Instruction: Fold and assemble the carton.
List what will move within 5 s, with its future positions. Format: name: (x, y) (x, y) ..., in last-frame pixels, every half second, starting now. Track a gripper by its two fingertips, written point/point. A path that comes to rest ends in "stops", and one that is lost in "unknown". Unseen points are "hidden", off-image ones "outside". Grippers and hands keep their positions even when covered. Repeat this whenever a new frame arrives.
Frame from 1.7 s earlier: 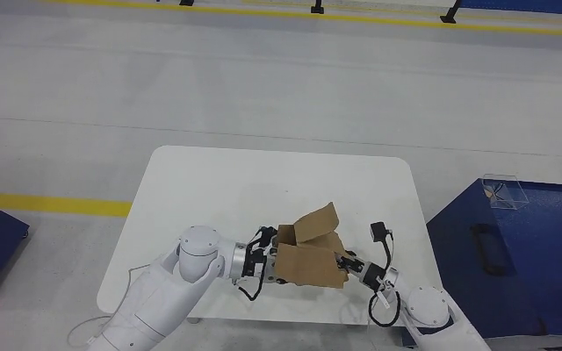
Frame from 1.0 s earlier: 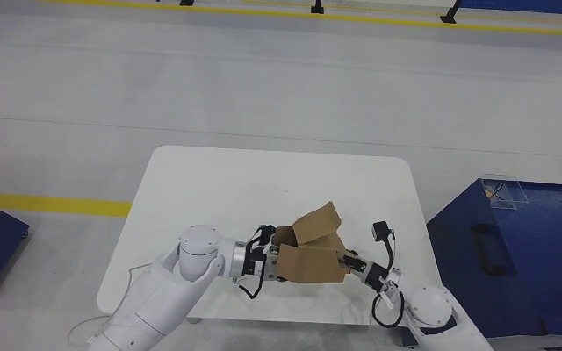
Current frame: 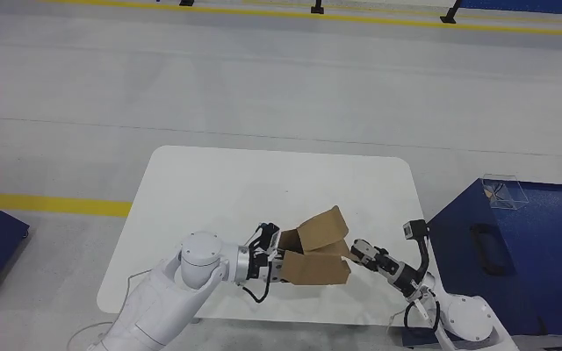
brown cardboard carton: (316, 252) (317, 254) (318, 256) (317, 254) (314, 246) (310, 246) (306, 247) (306, 252) stops
robot's left gripper: (317, 268)/(318, 268) (319, 269)/(319, 269) (319, 269)/(319, 269) (317, 263)/(318, 263) (311, 254)/(311, 253) (306, 250)/(306, 250) (307, 257)/(307, 257) (308, 262)/(308, 261) (312, 266)/(312, 265) (310, 260)/(310, 259) (313, 264)/(313, 264)
robot's right gripper: (356, 242)/(352, 247) (341, 246)/(342, 253) (332, 249)/(335, 256) (331, 251)/(333, 257) (337, 248)/(339, 254) (349, 252)/(351, 260) (319, 261)/(327, 264) (334, 240)/(352, 240) (322, 229)/(356, 225) (321, 233)/(358, 226) (323, 226)/(360, 219)

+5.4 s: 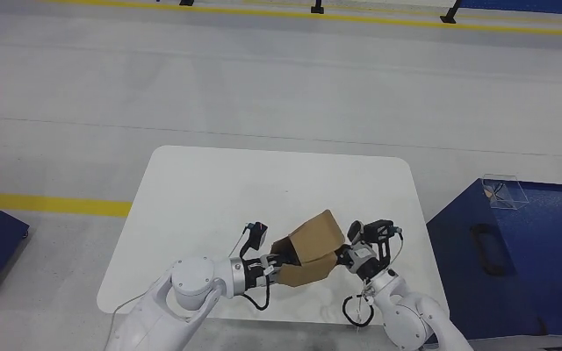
brown cardboard carton: (308, 251) (313, 266) (309, 263) (305, 261) (302, 258) (298, 252) (302, 252) (304, 255) (305, 258) (306, 261) (307, 264)
robot's left gripper: (311, 262)/(311, 262) (315, 276)/(315, 275) (311, 271)/(311, 271) (309, 270)/(309, 270) (308, 270)/(308, 270) (306, 264)/(306, 264) (310, 266)/(311, 265) (312, 269)/(313, 268) (315, 272)/(315, 272) stops
robot's right gripper: (316, 237)/(352, 225) (320, 231)/(357, 218) (315, 248)/(353, 228) (305, 249)/(347, 231) (302, 246)/(344, 231) (345, 235)/(375, 233) (318, 270)/(340, 261) (327, 266)/(342, 257) (330, 261)/(344, 251) (333, 260)/(348, 249) (327, 262)/(344, 252)

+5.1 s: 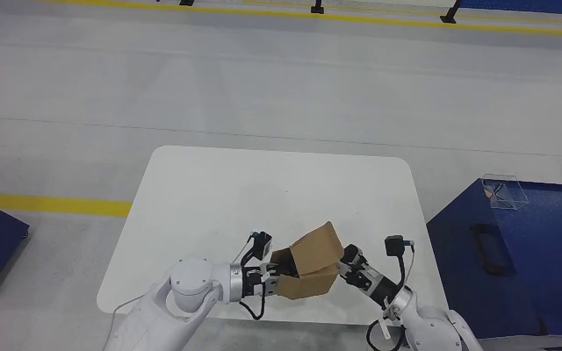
robot's right gripper: (327, 261)/(344, 251) (323, 262)/(341, 252) (319, 262)/(337, 252) (316, 260)/(335, 251) (334, 252)/(347, 247) (332, 262)/(345, 258) (328, 270)/(340, 262) (328, 266)/(339, 258) (320, 268)/(334, 259) (331, 262)/(344, 257) (319, 269)/(332, 263)

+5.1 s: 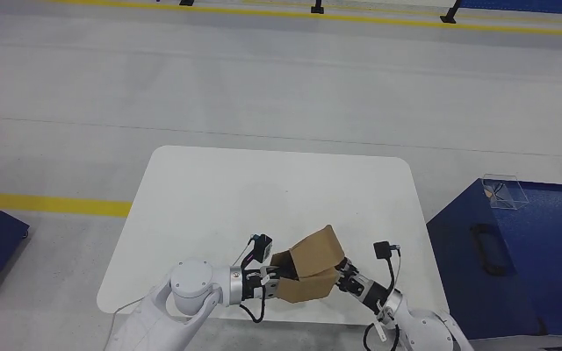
brown cardboard carton: (307, 267) (306, 267) (308, 267) (315, 268) (326, 269) (321, 266) (307, 261) (293, 259) (296, 258) stops
robot's left gripper: (314, 279)/(314, 279) (314, 279)/(314, 279) (314, 279)/(314, 279) (314, 279)/(314, 279) (322, 284)/(322, 283) (344, 268)/(344, 267) (323, 276)/(323, 275) (305, 276)/(305, 275) (323, 279)/(305, 261) (348, 287)/(313, 236) (337, 285)/(336, 233)
robot's right gripper: (320, 268)/(333, 262) (320, 267)/(332, 263) (341, 251)/(347, 252) (425, 231)/(422, 236) stops

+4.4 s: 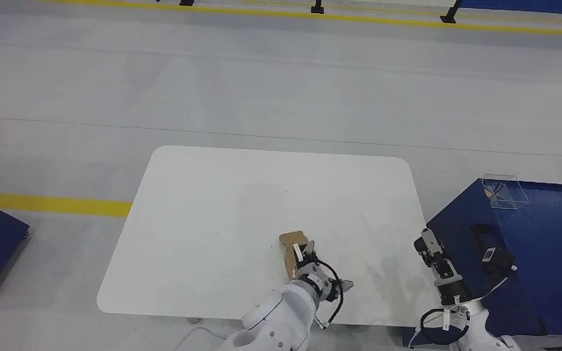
robot's left gripper: (347, 287)/(308, 242) (336, 280)/(326, 227) (336, 284)/(334, 233) (312, 294)/(320, 241) (277, 300)/(293, 250) (283, 295)/(297, 244) (281, 307)/(296, 255) (282, 305)/(297, 255) (284, 303)/(300, 253) (285, 290)/(297, 238) (285, 290)/(297, 238)
robot's right gripper: (425, 231)/(422, 236) (425, 231)/(422, 236) (425, 231)/(422, 236) (396, 230)/(407, 239) (334, 243)/(366, 250) (311, 255)/(347, 257) (308, 258)/(344, 259) (308, 263)/(343, 264) (308, 261)/(343, 262) (323, 279)/(353, 270) (314, 267)/(348, 259)

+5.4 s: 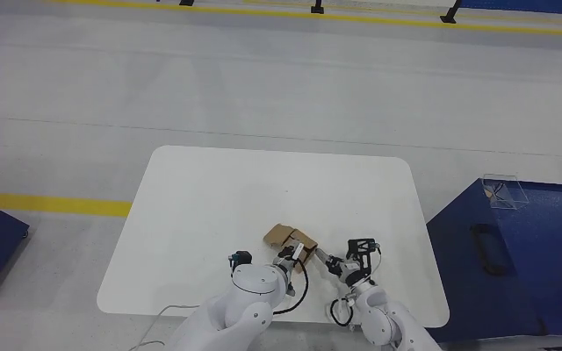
robot's left gripper: (285, 290)/(297, 238) (285, 290)/(297, 238) (285, 275)/(294, 227) (281, 265)/(289, 222) (274, 262)/(279, 232) (270, 253)/(268, 224) (266, 244)/(262, 222) (269, 235)/(257, 221) (271, 225)/(260, 215) (269, 226)/(258, 216) (259, 226)/(249, 209)
robot's right gripper: (315, 250)/(351, 247) (320, 232)/(354, 237) (328, 228)/(361, 235) (337, 223)/(366, 235) (331, 226)/(359, 237) (327, 225)/(355, 236) (327, 224)/(356, 235) (328, 226)/(357, 236) (332, 226)/(362, 237) (339, 221)/(367, 235) (338, 224)/(365, 238)

